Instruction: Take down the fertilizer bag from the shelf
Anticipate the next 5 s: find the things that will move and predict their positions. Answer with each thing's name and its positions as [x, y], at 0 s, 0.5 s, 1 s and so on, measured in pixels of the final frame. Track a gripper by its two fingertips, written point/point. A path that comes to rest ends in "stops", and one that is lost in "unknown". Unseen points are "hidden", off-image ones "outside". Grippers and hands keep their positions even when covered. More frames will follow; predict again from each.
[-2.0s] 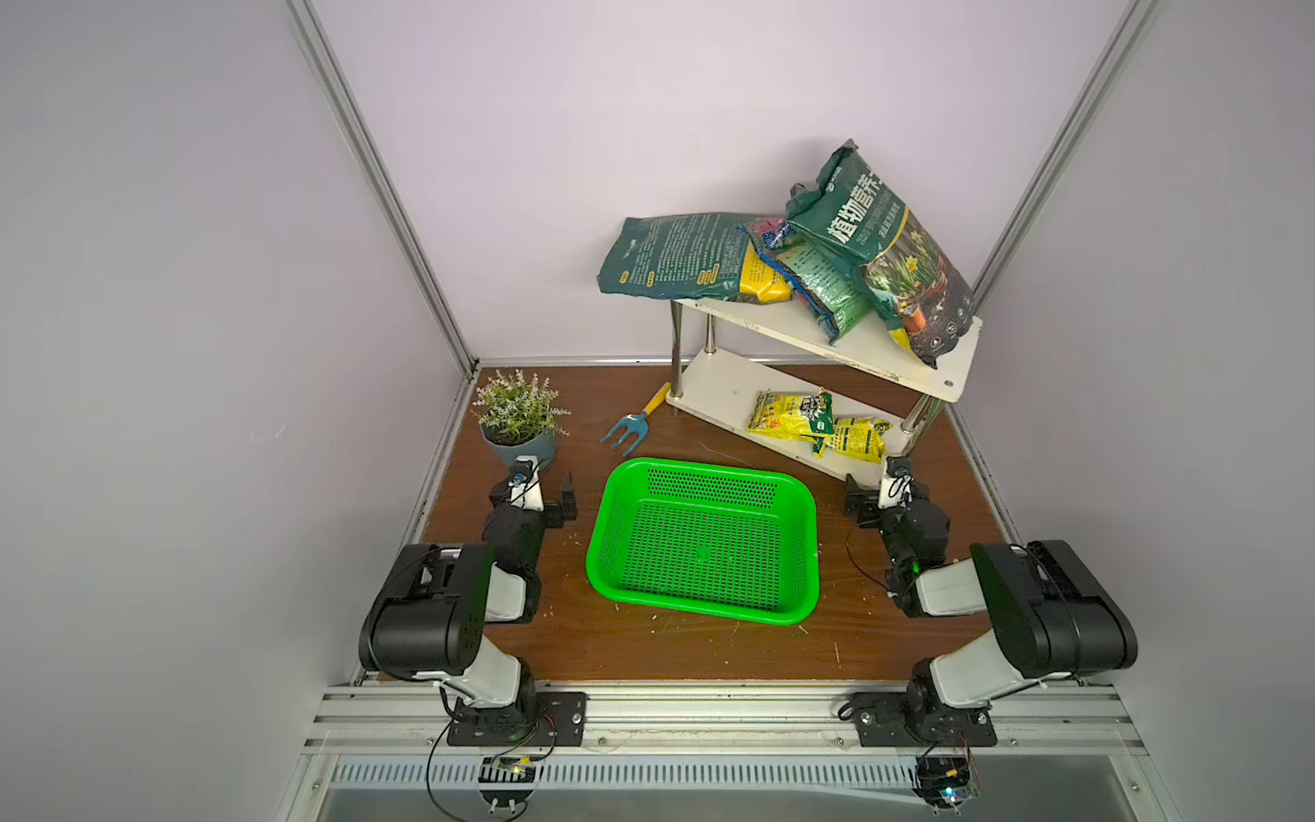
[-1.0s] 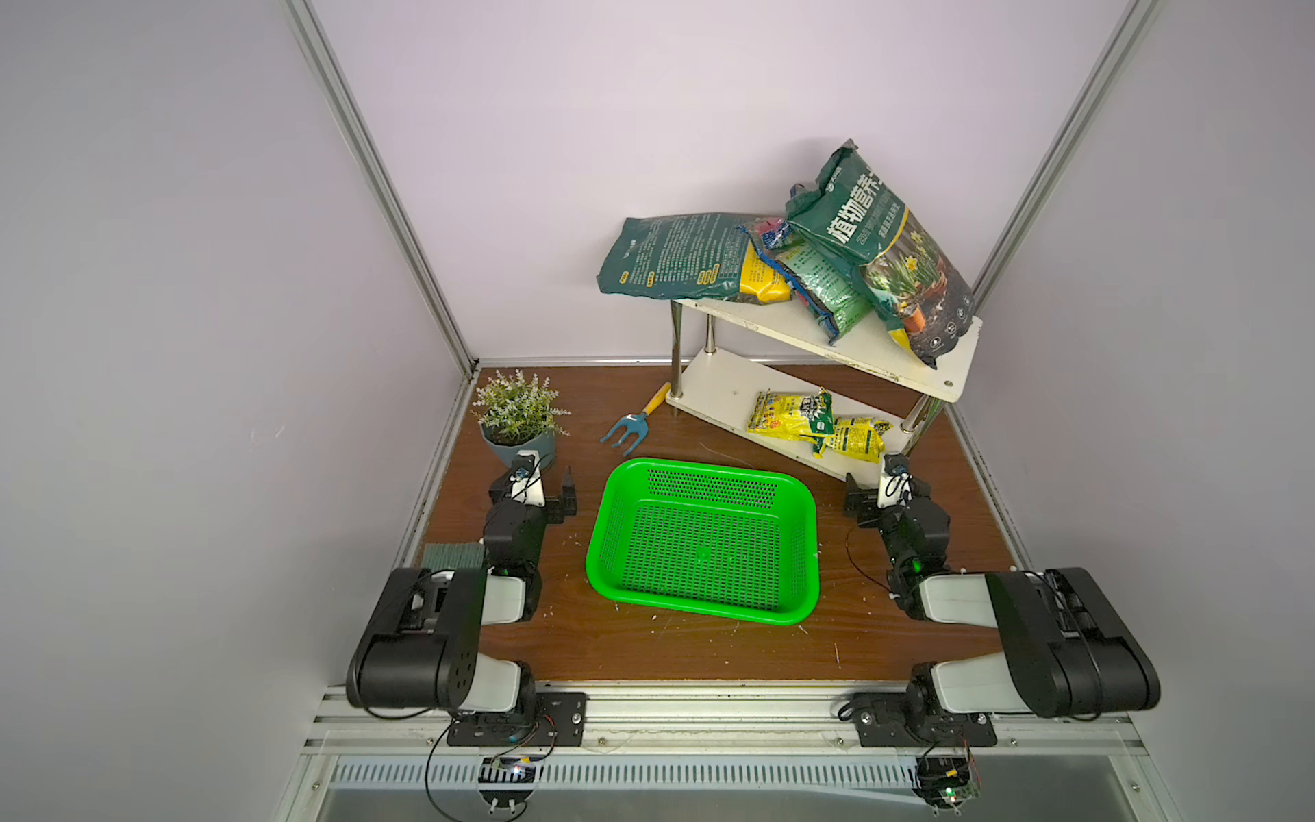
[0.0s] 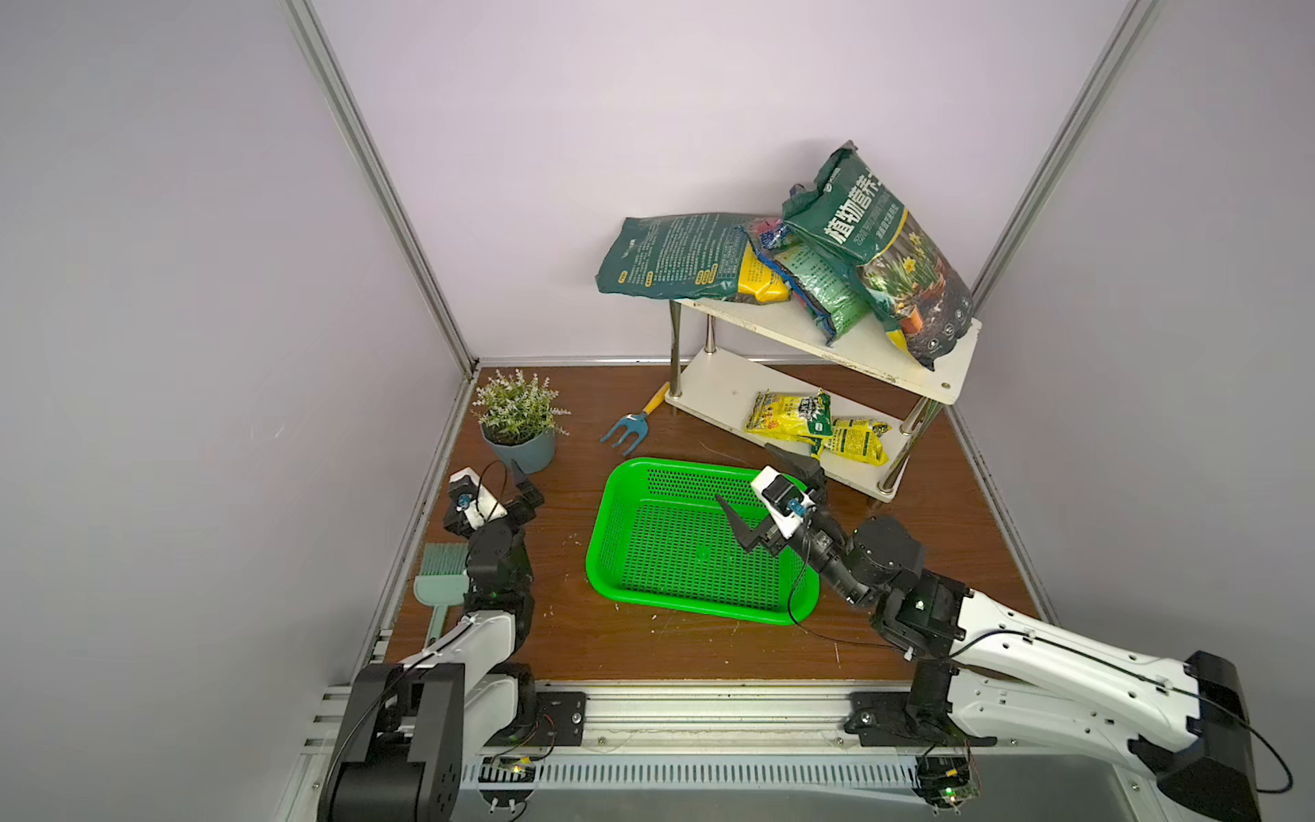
large green soil bag with plant picture: [886, 251] [886, 251] [886, 251] [893, 255] [890, 284] [881, 329] [710, 414] [683, 470] [698, 462] [669, 462] [674, 459]
robot's left gripper: [463, 486]/[513, 461] [466, 488]/[515, 464] [471, 480]/[520, 458] [474, 475]/[523, 454] [479, 473]/[528, 453] [507, 357]/[555, 340] [475, 386]/[530, 375] [481, 372]/[538, 370] stops
robot's right gripper: [720, 491]/[768, 444] [730, 363]/[801, 326] [781, 250]/[853, 226] [788, 239]/[831, 222] [872, 226]/[872, 226] [938, 234]/[938, 234] [692, 350]/[692, 350] [667, 441]/[667, 441] [676, 416]/[676, 416] [663, 417]/[663, 417] [675, 407]/[675, 407]

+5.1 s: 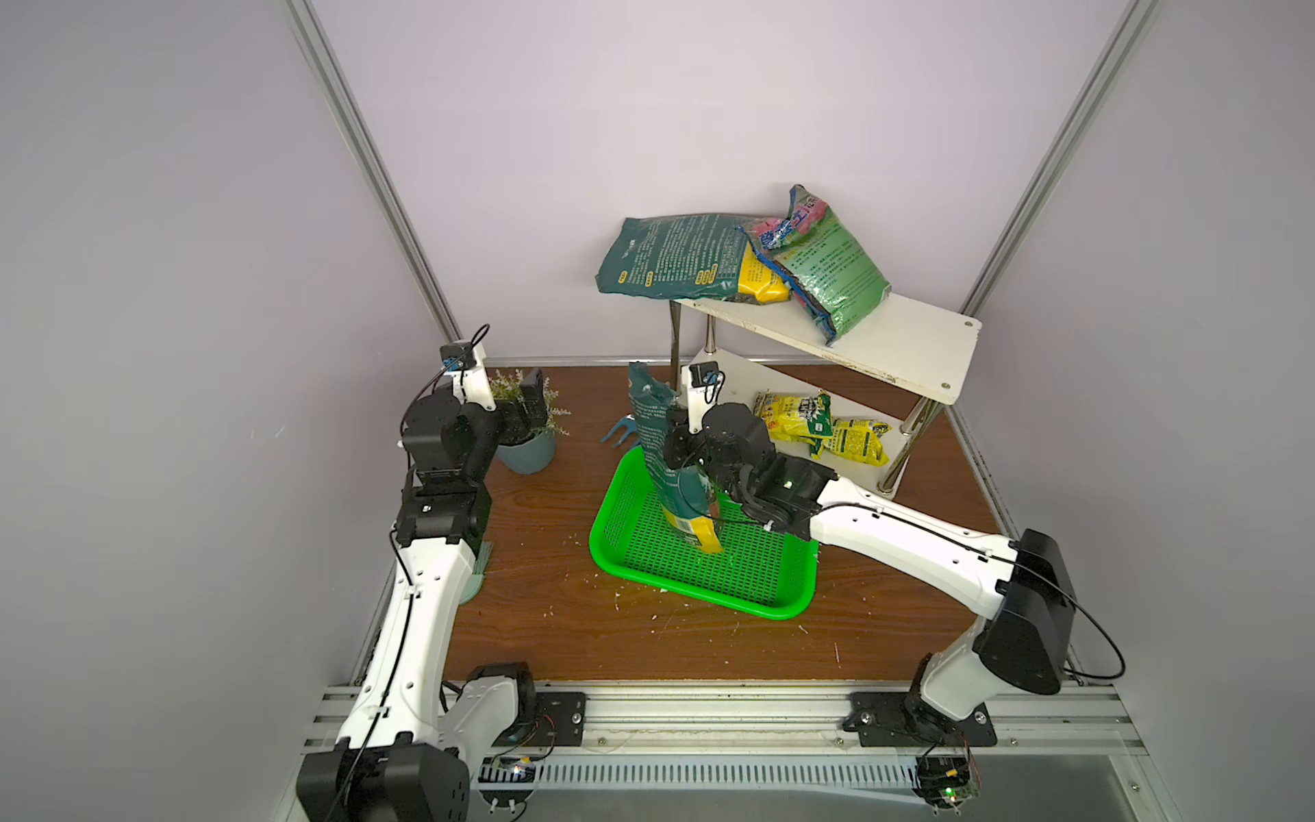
large green soil bag with plant picture: [676, 458] [652, 463] [625, 467] [597, 469] [588, 469] [582, 466] stops
green plastic basket: [705, 532] [704, 533] [693, 527] [678, 516] [676, 516] stops
robot's right gripper: [668, 409]/[668, 409] [624, 429]/[624, 429] [586, 424]/[586, 424] [563, 475]/[563, 475] [546, 470]/[546, 470] [531, 451]/[531, 451] [528, 462]/[583, 448] [776, 211]/[837, 218] [710, 265]/[751, 247] [750, 259]/[794, 241] [765, 256]/[804, 242]

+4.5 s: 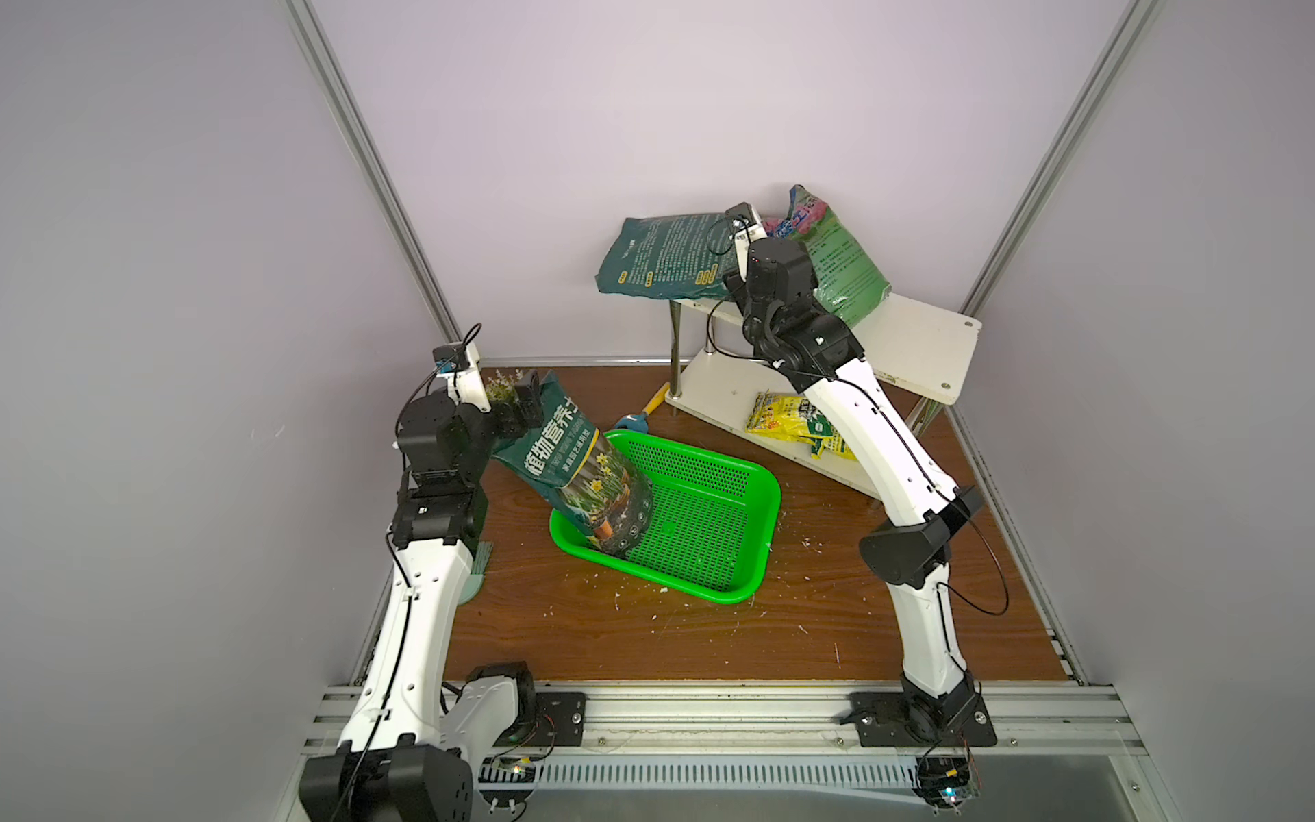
light green floral fertilizer bag: [820, 265] [824, 266] [820, 278] [780, 334] [741, 389] [704, 439] [683, 459] [671, 461] [666, 459] [649, 480] [647, 488]
robot's right gripper: [750, 259]/[794, 241] [765, 256]/[804, 242] [792, 253]/[794, 252] [862, 250]/[864, 250] [847, 298]/[850, 297] [714, 407]/[716, 406] [684, 439]/[686, 438] [665, 447]/[667, 446] [660, 441]/[662, 440] [647, 489]/[649, 488] [632, 530]/[659, 515]

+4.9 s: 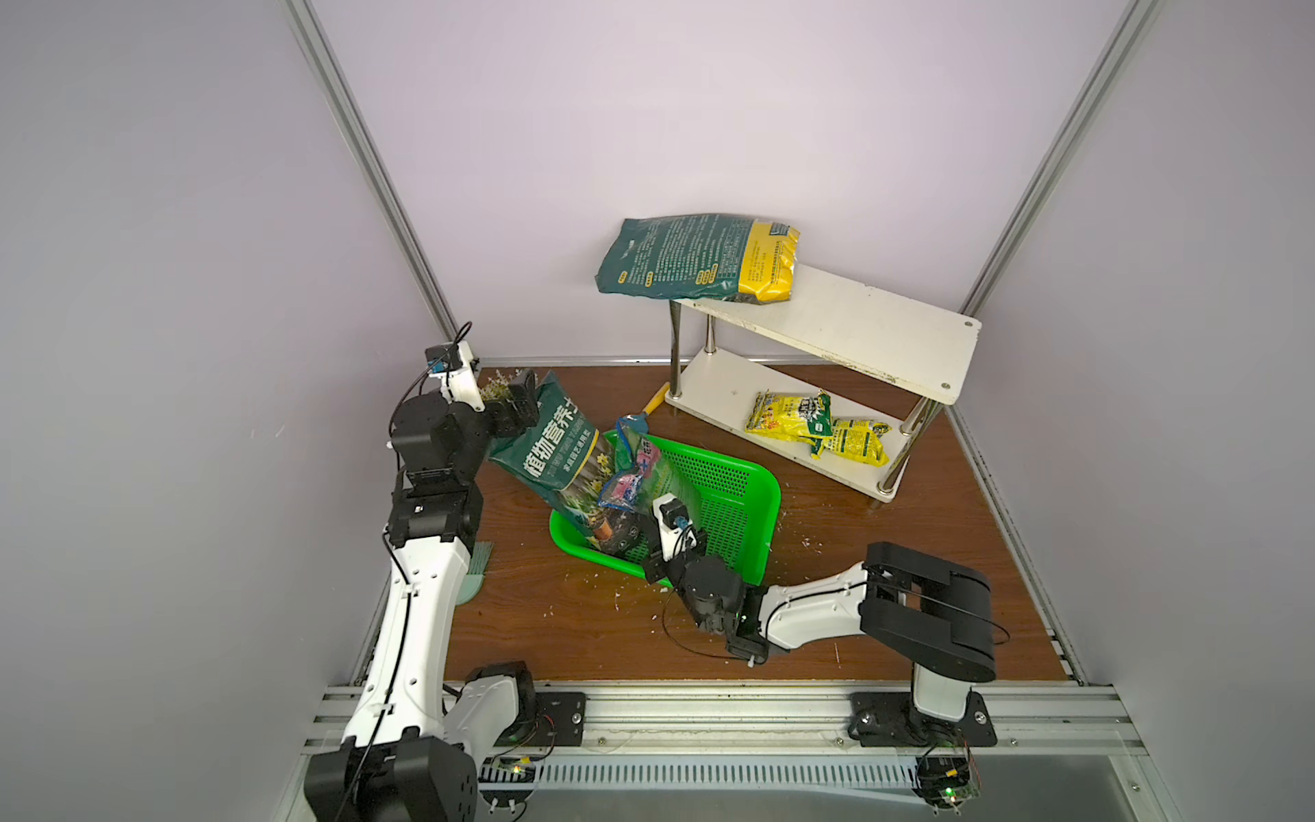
large teal and yellow bag with text: [699, 257] [699, 257] [699, 257] [703, 254] [713, 246] [723, 265] [733, 302] [742, 323] [731, 389] [715, 466] [707, 476]
robot's left gripper: [476, 376]/[531, 371] [556, 311]/[587, 306] [628, 328]/[644, 298] [635, 277]/[646, 251] [653, 241]/[653, 241] [685, 210]/[685, 210] [728, 210]/[729, 210] [745, 269]/[745, 269] [729, 366]/[730, 366] [696, 433]/[697, 433] [680, 460]/[680, 460]
robot's right gripper: [641, 515]/[652, 510] [666, 526]/[715, 490] [747, 556]/[789, 516] [744, 566]/[785, 526] [749, 564]/[790, 524] [778, 550]/[821, 519] [798, 537]/[844, 515] [822, 529]/[868, 514] stops

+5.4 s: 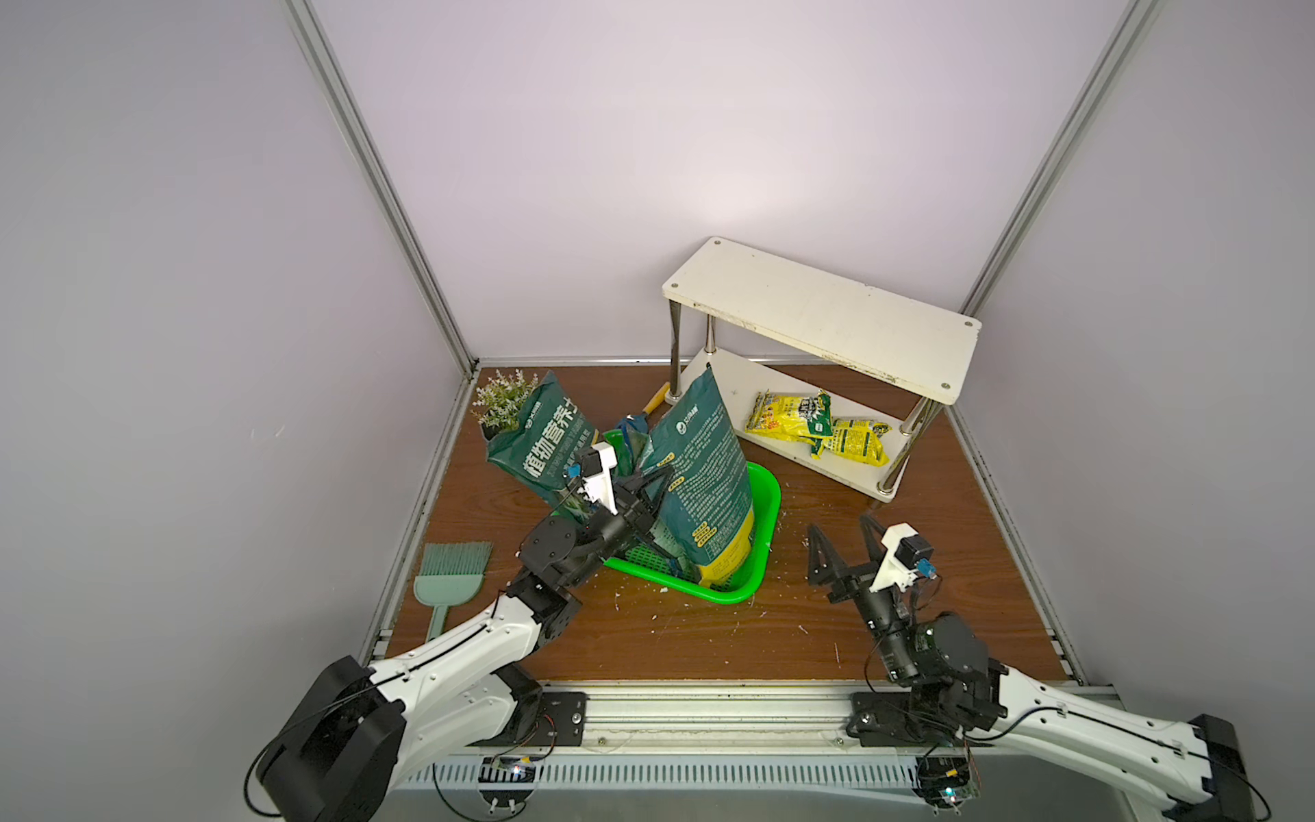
small yellow fertilizer packet: [793, 415] [793, 415] [793, 415] [793, 415] [793, 415] [793, 415] [798, 421] [747, 446] [707, 490] [623, 554] [605, 552]
robot's left gripper: [670, 469]/[671, 469] [657, 484]/[658, 484] [627, 473]/[659, 478] [538, 436]/[580, 425] [512, 376]/[566, 366] [484, 376]/[546, 371] [480, 375]/[542, 370] [473, 375]/[535, 369] stops
robot's right gripper: [811, 526]/[860, 515] [794, 489]/[840, 485] [812, 461]/[855, 470] [811, 431]/[854, 446] [802, 418]/[845, 433] [808, 420]/[839, 430] [815, 414]/[815, 414] [754, 428]/[754, 428] [714, 472]/[714, 472] [614, 533]/[614, 533] [606, 522]/[606, 522]

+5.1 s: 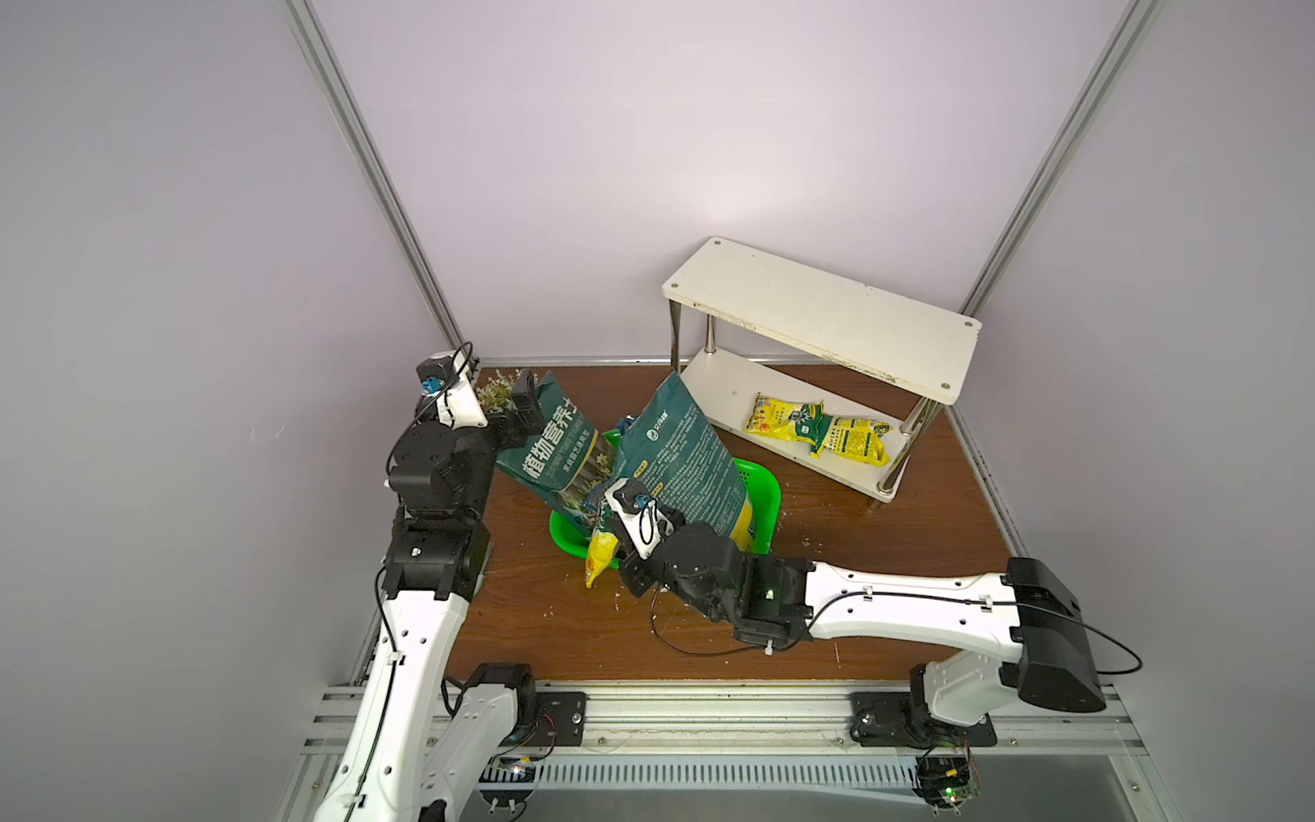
small yellow fertilizer packet: [604, 549] [569, 536] [577, 538] [606, 521] [618, 526] [638, 535] [633, 526] [637, 528] [647, 540] [632, 523] [627, 508]
robot's left gripper: [466, 378]/[528, 370] [463, 378]/[526, 370] [460, 378]/[523, 370] [458, 378]/[521, 370] [457, 379]/[520, 370] [455, 379]/[518, 369] [457, 377]/[519, 368] [571, 444]/[606, 444] [625, 502]/[638, 502] [624, 529]/[626, 529] [643, 535]/[644, 535]
robot's right gripper: [609, 516]/[609, 516] [555, 530]/[555, 530] [560, 525]/[560, 525] [621, 476]/[621, 476] [653, 500]/[653, 500] [645, 499]/[645, 499] [645, 479]/[645, 479] [644, 479]/[644, 479] [651, 493]/[651, 493] [631, 469]/[631, 469] [650, 484]/[650, 484]

